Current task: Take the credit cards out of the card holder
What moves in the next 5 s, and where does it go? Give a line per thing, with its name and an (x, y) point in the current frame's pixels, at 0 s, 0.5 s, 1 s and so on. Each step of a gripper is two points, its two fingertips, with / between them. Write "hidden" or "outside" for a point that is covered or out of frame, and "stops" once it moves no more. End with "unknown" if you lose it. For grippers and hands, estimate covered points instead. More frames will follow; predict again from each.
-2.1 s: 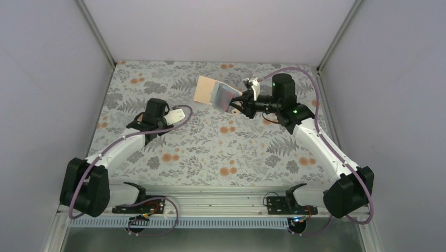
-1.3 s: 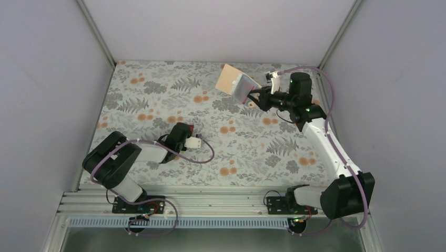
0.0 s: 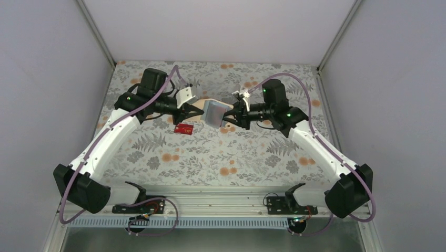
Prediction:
beige card holder with clear sleeves: (212, 112) (208, 111) (207, 111) (206, 107) (210, 108) (206, 107) (203, 107) (201, 107) (204, 96) (207, 93) (209, 97)
red credit card with black stripe: (215, 114) (217, 114) (215, 116) (217, 110) (215, 107) (210, 108) (207, 110) (206, 111) (213, 101) hidden hidden
robot's left gripper: (203, 111)/(203, 112) (204, 112)/(204, 112) (202, 109)/(202, 113) (203, 100)/(209, 120) (202, 92)/(214, 111) (199, 99)/(202, 103) (196, 105)/(196, 105) (194, 105)/(195, 106) (156, 86)/(162, 91) (192, 96)/(195, 104) (194, 99)/(198, 107)
robot's right gripper: (220, 117)/(220, 115) (207, 115)/(213, 104) (207, 108)/(209, 105) (209, 100)/(210, 99) (208, 100)/(210, 100) (206, 101)/(207, 100) (207, 112)/(215, 100) (211, 112)/(212, 111) (217, 101)/(218, 100) (214, 98)/(216, 97) (218, 103)/(220, 102)

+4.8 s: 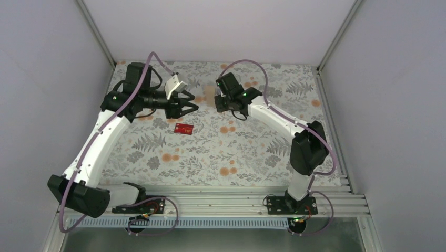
beige card holder with clear sleeves: (212, 96) (202, 98) (196, 100) (196, 100) (192, 97) (189, 96) (189, 98) (189, 100) (187, 100) (189, 102) (190, 105)
red credit card with black stripe: hidden hidden (200, 102) (198, 101) (195, 100) (195, 101) (194, 102) (194, 103) (190, 105) (191, 107) (193, 109)
robot's left gripper: (195, 98)/(198, 107) (190, 102)/(194, 107) (198, 107)/(201, 115) (194, 102)/(199, 109) (178, 93)/(185, 99) (168, 87)/(175, 92) (152, 83)/(161, 87) (182, 98)/(186, 103) (182, 101)/(185, 104) (186, 104)/(187, 106) (187, 107)/(187, 107)
robot's right gripper: (221, 101)/(222, 100) (206, 103)/(208, 102) (197, 102)/(198, 101) (197, 101)/(198, 101) (198, 100)/(199, 100) (198, 100)/(199, 100) (201, 96)/(202, 96) (196, 102)/(197, 102) (193, 104)/(194, 104) (195, 106)/(196, 105) (198, 109)/(199, 108)

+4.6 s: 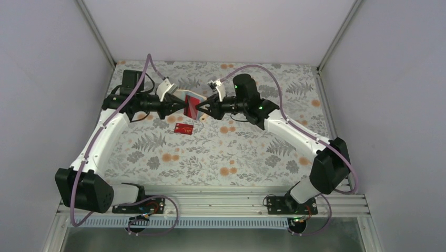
beige card holder with clear sleeves: (190, 103) (190, 105) (192, 106) (202, 99) (211, 93) (218, 98) (221, 124) (223, 141) stops
red credit card with black stripe: (192, 107) (193, 110) (194, 112) (190, 110) (187, 108) (185, 107) (186, 106) (188, 104) (190, 100) (191, 98) (195, 99)
robot's left gripper: (187, 105)/(187, 105) (187, 108)/(187, 108) (186, 109)/(186, 109) (182, 109)/(182, 109) (185, 111)/(185, 111) (174, 105)/(174, 105) (177, 104)/(177, 104) (183, 103)/(183, 103) (183, 94)/(183, 94) (182, 98)/(182, 98) (178, 94)/(183, 110)
robot's right gripper: (195, 107)/(196, 106) (198, 110)/(199, 108) (198, 113)/(199, 110) (202, 111)/(202, 109) (204, 109)/(204, 107) (230, 94)/(231, 94) (228, 117)/(229, 117) (239, 120)/(256, 121) (205, 116)/(210, 95) (194, 107)/(194, 106) (203, 104)/(203, 104)

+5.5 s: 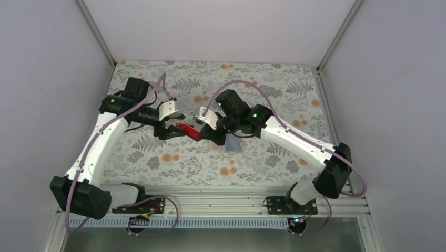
red credit card with black stripe: (190, 132) (195, 125) (196, 112) (196, 113) (196, 119) (196, 125) (190, 126) (186, 128) stops
robot's left gripper: (185, 118)/(186, 133) (188, 125)/(188, 125) (186, 104)/(186, 104) (187, 103)/(186, 110) (187, 105)/(188, 121) (198, 125)/(198, 125) (185, 128)/(185, 128) (187, 127)/(187, 127) (187, 125)/(187, 125) (188, 125)/(188, 126) (188, 127)/(187, 132)
robot's right gripper: (199, 137)/(199, 136) (199, 135)/(200, 130) (205, 128)/(208, 109) (205, 112)/(205, 112) (203, 126)/(203, 125) (202, 127)/(202, 126) (220, 113)/(236, 95) (222, 112)/(239, 96) (221, 115)/(236, 98) stops

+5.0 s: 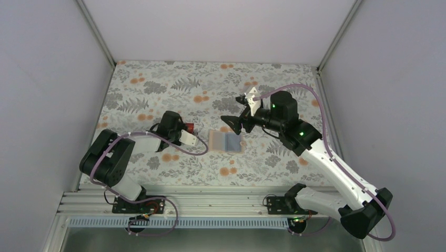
beige card holder with clear sleeves: (225, 141) (225, 141) (225, 141) (224, 142) (223, 143) (222, 141) (220, 142) (218, 142) (213, 130) (209, 113) (204, 96)
robot's left gripper: (188, 127)/(187, 132) (186, 122)/(184, 135) (195, 103)/(202, 118) (202, 135)/(210, 139) (209, 144)/(214, 145) (211, 140)/(215, 142) (209, 139)/(215, 142) (210, 142)/(212, 142) (208, 132)/(209, 132) (194, 83)/(194, 84) (189, 86)/(190, 87)
robot's right gripper: (222, 116)/(236, 98) (222, 112)/(239, 98) (234, 137)/(249, 135) (234, 143)/(243, 143) (231, 142)/(237, 142) (230, 143)/(237, 143) (227, 142)/(236, 141) (222, 138)/(230, 138) (227, 117)/(238, 113) (231, 108)/(245, 88) (224, 107)/(234, 83)

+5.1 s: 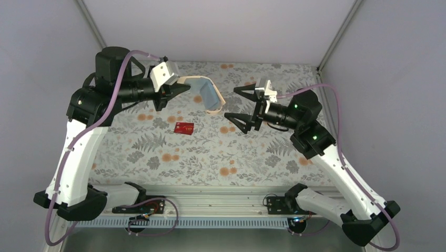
beige card holder with clear sleeves: (203, 92) (206, 90) (206, 91) (207, 93) (208, 93) (210, 95) stops
robot's left gripper: (189, 85)/(189, 86) (191, 86)/(191, 87) (194, 93)/(194, 94) (193, 89)/(200, 107) (198, 96)/(200, 101) (201, 100)/(201, 100) stops
robot's right gripper: (225, 114)/(234, 89) (217, 106)/(222, 93) (213, 92)/(216, 87) (206, 93)/(207, 92) (204, 96)/(205, 94) (218, 107)/(224, 97) (221, 111)/(227, 99) (222, 110)/(230, 97) (218, 113)/(226, 98) (212, 114)/(219, 96) (217, 111)/(221, 99)

